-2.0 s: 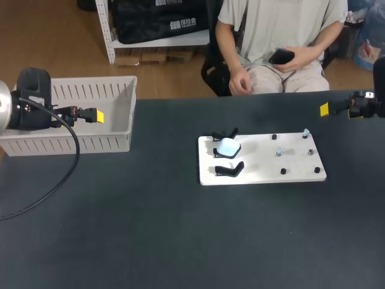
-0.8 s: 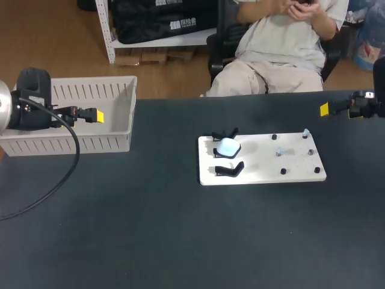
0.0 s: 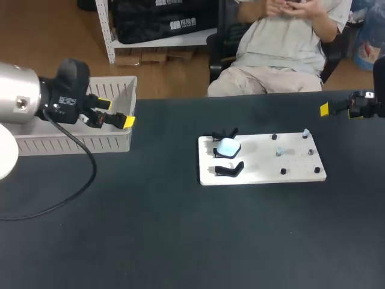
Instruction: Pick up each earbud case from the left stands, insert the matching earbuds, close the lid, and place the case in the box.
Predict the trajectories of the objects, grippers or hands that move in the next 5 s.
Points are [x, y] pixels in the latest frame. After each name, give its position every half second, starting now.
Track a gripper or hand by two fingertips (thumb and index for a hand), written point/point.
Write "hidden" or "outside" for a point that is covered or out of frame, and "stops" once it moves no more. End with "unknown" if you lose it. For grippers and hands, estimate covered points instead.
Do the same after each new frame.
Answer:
hand on the left: [283, 1]/[288, 7] [282, 1]/[288, 7] [285, 0]/[291, 4] [289, 0]/[295, 2] [291, 0]/[298, 1] [291, 0]/[298, 2] [286, 0]/[292, 1] stops
hand on the right: [300, 0]/[287, 3] [297, 0]/[284, 2] [298, 0]/[288, 3] [300, 0]/[292, 3] [301, 0]/[295, 4] [302, 0]/[296, 4] [297, 0]/[291, 4] stops
robot's left gripper: [108, 106]/[129, 120] [142, 103]/[152, 130] [176, 117]/[176, 147] [199, 130]/[199, 155] [208, 137]/[209, 154] [215, 138]/[216, 150] [219, 143]/[220, 155] [224, 143]/[225, 154] [225, 143]/[226, 152] stops

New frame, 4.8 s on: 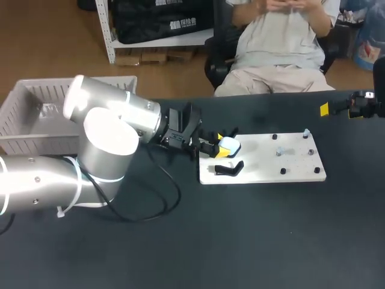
light blue earbud case: [229, 146] [225, 134] [218, 132] [215, 132] [219, 137] [228, 141] stops
robot's left gripper: [227, 145]/[228, 152] [225, 134]/[225, 141] [220, 131]/[220, 138] [214, 132]/[215, 140] [218, 134]/[218, 142] [231, 141]/[231, 149] stops
robot's right gripper: [324, 113]/[350, 115] [324, 113]/[350, 115] [324, 113]/[350, 115] [324, 113]/[350, 115] [322, 113]/[348, 115] [307, 135]/[332, 133] [279, 153]/[305, 147] [253, 158]/[279, 152] [236, 155]/[262, 148] [234, 153]/[261, 148] [235, 150]/[263, 146]

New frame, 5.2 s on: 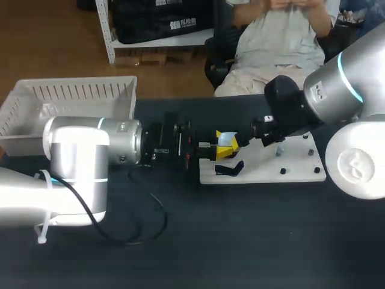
light blue earbud: [306, 132] [306, 132] [306, 132] [306, 132] [306, 132] [306, 132] [306, 132] [306, 132] [306, 132] [306, 131] [300, 125]
robot's right gripper: [237, 148]/[264, 144] [245, 129]/[273, 126] [289, 123]/[319, 114] [296, 132]/[327, 117] [295, 138]/[323, 124] [300, 136]/[318, 128] [303, 137]/[317, 131] [304, 137]/[315, 132] [306, 137]/[313, 134] [307, 131]/[313, 129] [301, 125]/[308, 123]

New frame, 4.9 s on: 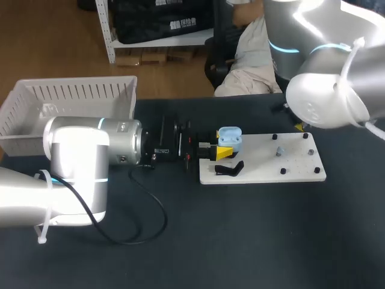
light blue earbud: [305, 125] [282, 123] [245, 132] [242, 130] [239, 128] [238, 128] [236, 127] [233, 132] stops
robot's right gripper: [304, 127]/[310, 125] [281, 125]/[288, 123] [245, 137]/[253, 135] [242, 135]/[250, 133] [236, 128]/[244, 130] [238, 130]/[245, 132] [238, 129]/[244, 132] [235, 134]/[241, 137] [232, 135]/[238, 138] stops

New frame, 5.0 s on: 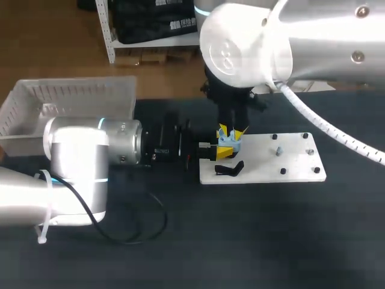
robot's right gripper: [233, 137]/[239, 140] [235, 137]/[241, 139] [235, 139]/[240, 141] [232, 140]/[242, 144] [235, 129]/[253, 135] [273, 134]/[295, 136] [283, 149]/[301, 149] [279, 152]/[296, 152] [275, 150]/[292, 150] [275, 151]/[289, 152] [277, 152]/[288, 153]

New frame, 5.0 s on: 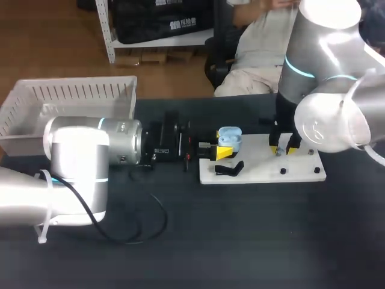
light blue earbud: [280, 151] [280, 151] [282, 148] [282, 134] [282, 114] [270, 114] [255, 120] [240, 126] [230, 129] [229, 133] [227, 134]
robot's right gripper: [277, 152]/[288, 153] [280, 153]/[286, 153] [280, 151]/[286, 152] [286, 141]/[293, 141] [284, 115]/[291, 115] [255, 122]/[262, 122] [252, 118]/[259, 118] [239, 127]/[246, 126] [229, 130]/[235, 129] [227, 134]/[234, 132] [225, 136]/[231, 134]

